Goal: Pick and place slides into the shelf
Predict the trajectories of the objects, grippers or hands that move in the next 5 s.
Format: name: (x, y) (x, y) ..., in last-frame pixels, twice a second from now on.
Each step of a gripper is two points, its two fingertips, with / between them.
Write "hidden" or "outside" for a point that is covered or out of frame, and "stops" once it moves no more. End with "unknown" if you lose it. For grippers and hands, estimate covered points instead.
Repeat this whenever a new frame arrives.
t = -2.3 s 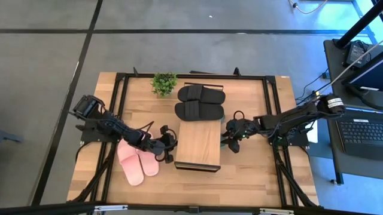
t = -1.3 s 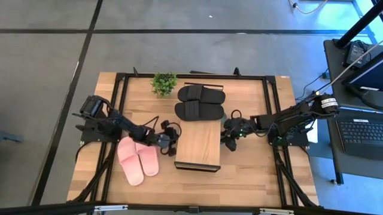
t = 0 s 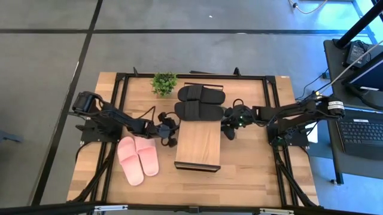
robot's left gripper: (180, 127)/(180, 127) (172, 125)/(172, 125) (169, 124)/(169, 124) (169, 123)/(169, 123) (169, 123)/(169, 123) (169, 125)/(169, 125) (169, 145)/(169, 145) (164, 146)/(164, 147) (152, 154)/(152, 154) (153, 152)/(153, 157) (143, 146)/(145, 153)
robot's right gripper: (218, 129)/(220, 124) (229, 126)/(232, 121) (231, 120)/(235, 114) (229, 116)/(234, 112) (226, 116)/(231, 112) (227, 120)/(231, 115) stops

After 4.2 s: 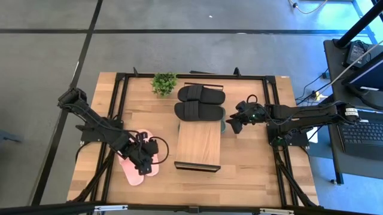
pink slide sandal: (147, 153) (146, 152) (146, 152) (146, 152) (146, 151) (146, 150) (150, 145) (157, 140) stops
robot's left gripper: (153, 155)/(153, 156) (146, 148)/(148, 155) (142, 143)/(144, 151) (145, 143)/(146, 150) (145, 141)/(147, 148) (147, 142)/(147, 142) (147, 140)/(147, 140) (151, 136)/(151, 136) (154, 133)/(156, 133) (154, 131)/(158, 132) (153, 131)/(159, 133)

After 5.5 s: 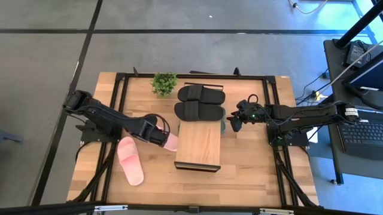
robot's left gripper: (153, 132)/(159, 134) (139, 126)/(145, 128) (129, 126)/(135, 129) (144, 123)/(150, 125) (153, 122)/(157, 123) (151, 125)/(154, 125) (148, 130)/(152, 130) (149, 129)/(152, 130) (149, 130)/(152, 130) (150, 131)/(151, 131) (154, 136)/(154, 136)

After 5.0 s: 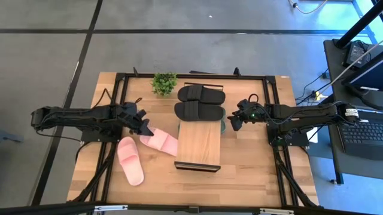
pink slide sandal: (162, 142) (162, 146) (171, 145) (179, 147) (186, 148) (188, 148) (190, 148) stops
robot's left gripper: (154, 136)/(154, 136) (156, 138)/(156, 138) (164, 140)/(164, 140) (172, 142)/(172, 142) (181, 146)/(181, 146) (183, 148)/(183, 148) (182, 149)/(183, 149) (182, 145)/(185, 145) (179, 148)/(181, 148) (175, 153)/(176, 155) (168, 157)/(169, 161)
robot's right gripper: (228, 117)/(232, 114) (228, 117)/(232, 114) (228, 117)/(232, 114) (228, 117)/(232, 114) (228, 117)/(232, 114) (228, 118)/(233, 114) (228, 118)/(233, 114) (228, 118)/(232, 114) (228, 118)/(233, 114) (227, 123)/(231, 119) (226, 141)/(227, 136)

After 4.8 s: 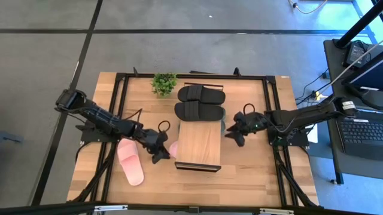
pink slide sandal: (191, 149) (191, 149) (193, 149) (195, 148) (197, 148) stops
robot's left gripper: (170, 155)/(170, 158) (168, 161)/(168, 165) (177, 159)/(178, 163) (183, 150)/(184, 153) (183, 151)/(184, 155) stops
robot's right gripper: (225, 135)/(227, 130) (226, 146)/(228, 141) (223, 148)/(224, 143) (223, 148)/(224, 143) (224, 158)/(223, 153) (224, 163)/(223, 155) (223, 162)/(221, 155) (222, 161)/(220, 154) (218, 163)/(215, 157) (217, 159)/(217, 159) (219, 158)/(219, 158)

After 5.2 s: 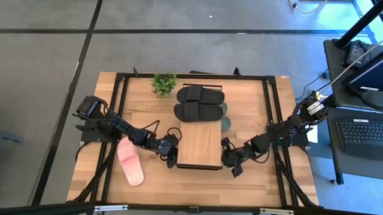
robot's left gripper: (181, 153)/(182, 157) (179, 149)/(181, 153) (180, 147)/(181, 150) (180, 146)/(182, 149) (179, 148)/(181, 152) (180, 149)/(181, 152) (180, 149)/(181, 152) (179, 149)/(181, 153) (179, 149)/(181, 152) (180, 147)/(182, 150) (175, 148)/(176, 152)
robot's right gripper: (219, 158)/(219, 157) (219, 152)/(219, 152) (224, 141)/(224, 141) (224, 141)/(224, 140) (224, 147)/(224, 144) (235, 141)/(237, 137) (234, 126)/(236, 121) (231, 123)/(231, 118) (230, 124)/(231, 120) stops

